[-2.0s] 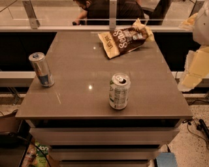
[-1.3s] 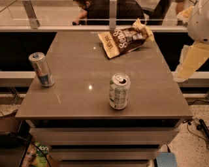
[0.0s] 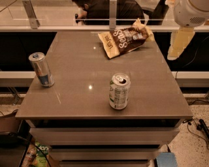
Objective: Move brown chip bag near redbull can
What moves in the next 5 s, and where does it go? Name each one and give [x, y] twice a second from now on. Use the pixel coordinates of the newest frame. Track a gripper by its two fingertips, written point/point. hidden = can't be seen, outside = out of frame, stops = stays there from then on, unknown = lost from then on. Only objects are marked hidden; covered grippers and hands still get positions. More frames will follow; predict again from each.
robot gripper: [171, 58]/[165, 3] [173, 51]/[166, 1] [167, 46]/[156, 0] [158, 44]/[144, 1] [153, 45]/[138, 3] [147, 47]/[131, 9] [145, 48]/[127, 13] [145, 46]/[125, 13] [144, 46]/[125, 14] [141, 50]/[123, 18] [139, 51]/[121, 23]

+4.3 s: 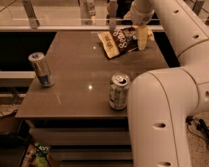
brown chip bag: [126, 39] [126, 39] [126, 39] [126, 40] [126, 40] [126, 40] [125, 40] [125, 40] [126, 39] [127, 38] [127, 34]
robot gripper: [141, 49]/[124, 18] [140, 50]/[122, 21] [137, 52]/[120, 24] [135, 52]/[120, 26] [132, 49]/[122, 30] [130, 48]/[124, 33] [130, 48]/[124, 33] [130, 47]/[124, 33] [130, 45]/[124, 32] [131, 43]/[126, 29] [131, 40]/[125, 26]

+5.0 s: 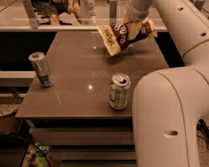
brown chip bag: [127, 34] [122, 34] [116, 35] [109, 37] [103, 39] [99, 45] [95, 50] [90, 54] [84, 57] [81, 59] [79, 60]
robot gripper: [131, 40]/[125, 26] [126, 39]/[120, 25] [120, 40]/[114, 26] [114, 42]/[108, 28] [107, 44]/[102, 29] [103, 49]/[97, 35] [99, 55]/[93, 40] [94, 58]/[89, 44] [89, 61]/[83, 46] [86, 63]/[80, 49] [84, 63]/[78, 49]

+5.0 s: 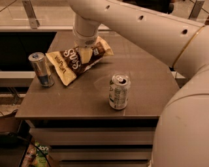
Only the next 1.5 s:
robot gripper: [84, 63]/[78, 49] [85, 65]/[76, 45] [85, 67]/[73, 41] [86, 69]/[72, 39]

